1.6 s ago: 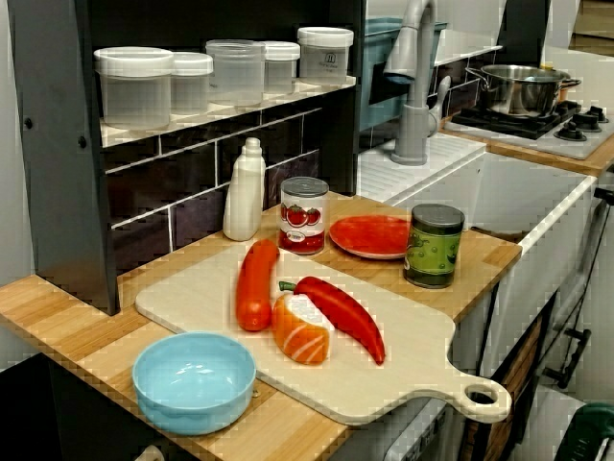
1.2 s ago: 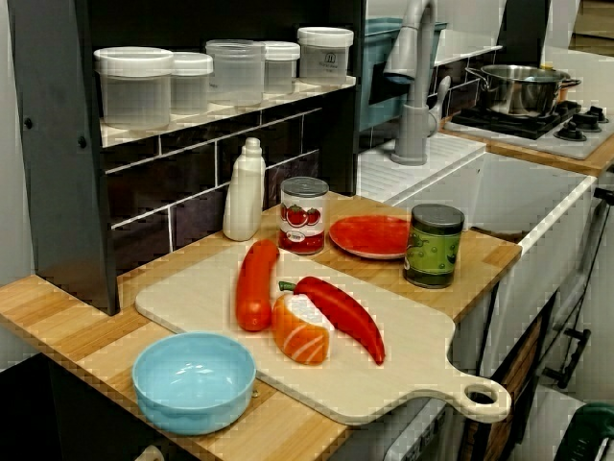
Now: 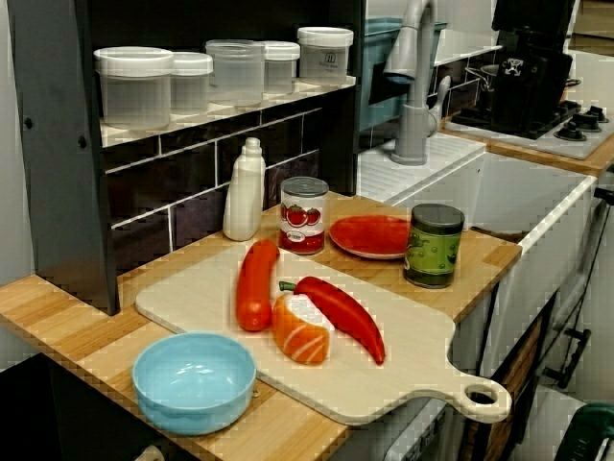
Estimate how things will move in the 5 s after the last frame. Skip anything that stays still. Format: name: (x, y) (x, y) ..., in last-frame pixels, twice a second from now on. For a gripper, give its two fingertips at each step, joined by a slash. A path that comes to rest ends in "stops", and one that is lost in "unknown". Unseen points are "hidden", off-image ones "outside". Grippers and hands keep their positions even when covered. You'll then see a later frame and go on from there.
black robot gripper: (508, 130)/(538, 121) (493, 149)/(523, 141) (477, 169)/(508, 160) (464, 180)/(495, 170) (452, 185)/(484, 173) (442, 192)/(475, 179) (441, 205)/(474, 191) (441, 212)/(473, 199) (440, 217)/(471, 204) stops

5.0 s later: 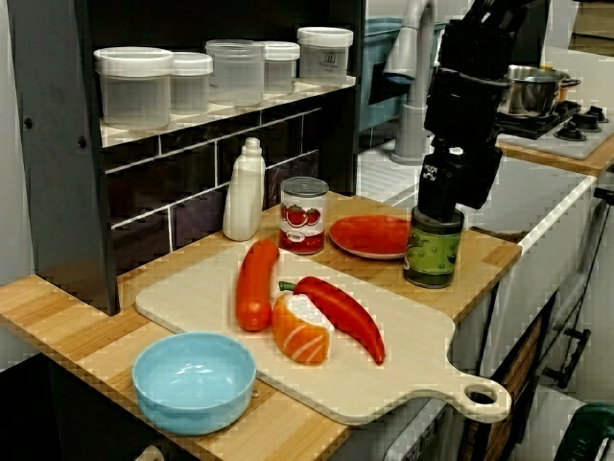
black robot gripper: (436, 216)/(467, 204) (432, 219)/(463, 206) (428, 222)/(459, 209) (426, 224)/(457, 210) (429, 219)/(461, 205) (424, 210)/(458, 196) (414, 199)/(450, 185) (401, 194)/(439, 180) (380, 212)/(421, 199) (359, 230)/(402, 217) (345, 247)/(390, 234)

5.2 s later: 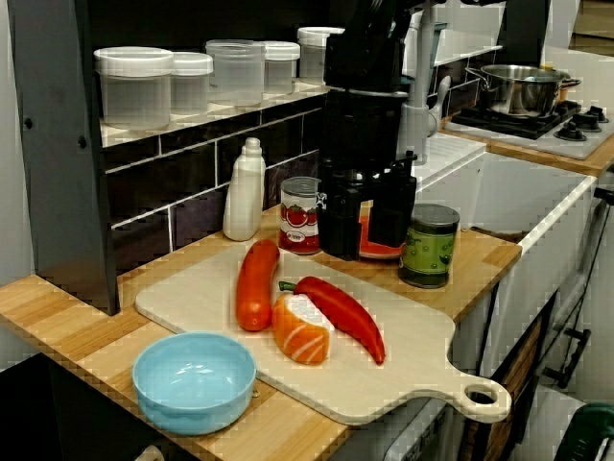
black robot gripper: (340, 255)/(386, 241) (337, 277)/(384, 262) (334, 299)/(383, 282) (334, 305)/(384, 288) (344, 313)/(394, 295) (355, 321)/(404, 302) (356, 317)/(402, 296) (355, 311)/(397, 286) (354, 304)/(391, 277) (341, 307)/(376, 280) (333, 311)/(367, 283)

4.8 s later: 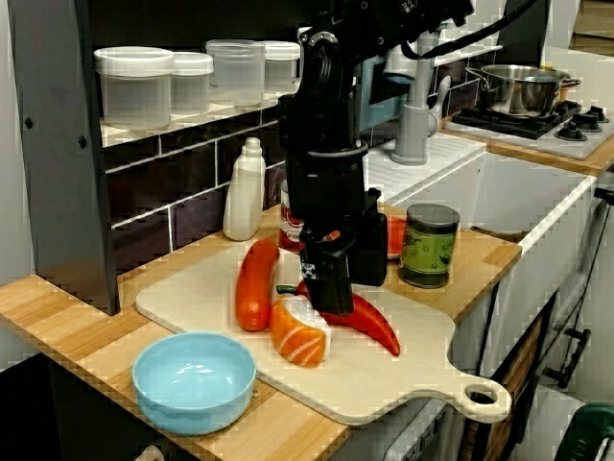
red chili pepper: (343, 309) (343, 309) (343, 309) (343, 309) (343, 309) (341, 310) (350, 305) (356, 285) (358, 255) (344, 236) (330, 218)
black robot gripper: (333, 309)/(367, 281) (332, 315)/(366, 286) (332, 320)/(366, 291) (333, 327)/(366, 297) (335, 331)/(366, 302) (339, 330)/(364, 306) (350, 322)/(373, 299) (355, 300)/(379, 277) (355, 269)/(380, 248) (342, 250)/(368, 230) (329, 232)/(355, 213)

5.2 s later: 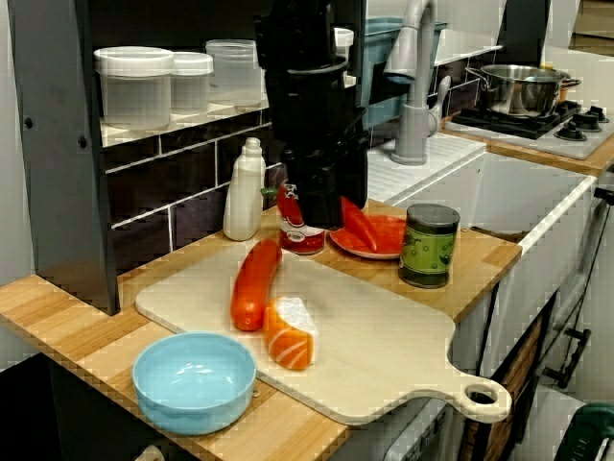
red chili pepper: (324, 210) (296, 205) (268, 199) (261, 201) (270, 207) (278, 213) (308, 208) (343, 200) (370, 203) (385, 223) (400, 243)
black robot gripper: (324, 225)/(350, 206) (295, 220)/(321, 201) (267, 214)/(293, 196) (260, 216)/(286, 197) (269, 222)/(294, 203) (277, 228)/(302, 209) (307, 223)/(332, 204) (341, 214)/(367, 196) (368, 218)/(395, 199) (384, 239)/(411, 220) (399, 260)/(427, 241)

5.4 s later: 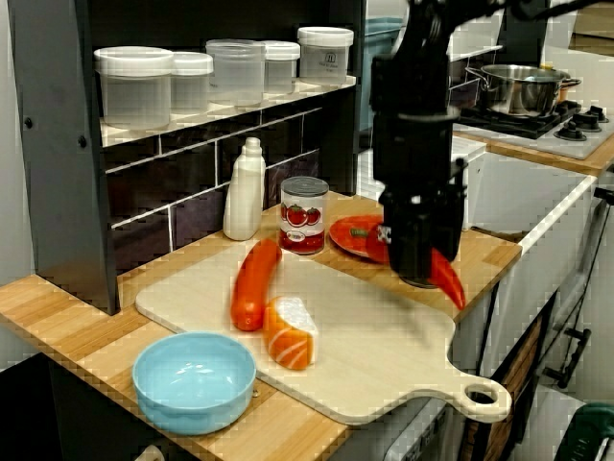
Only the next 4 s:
red chili pepper: (413, 259) (417, 276) (421, 292) (424, 305) stops
black robot gripper: (412, 277)/(439, 257) (416, 292)/(444, 274) (419, 307)/(447, 289) (419, 319)/(451, 301) (413, 309)/(453, 288) (406, 279)/(446, 256) (398, 249)/(439, 225) (378, 228)/(413, 208) (349, 213)/(374, 202)

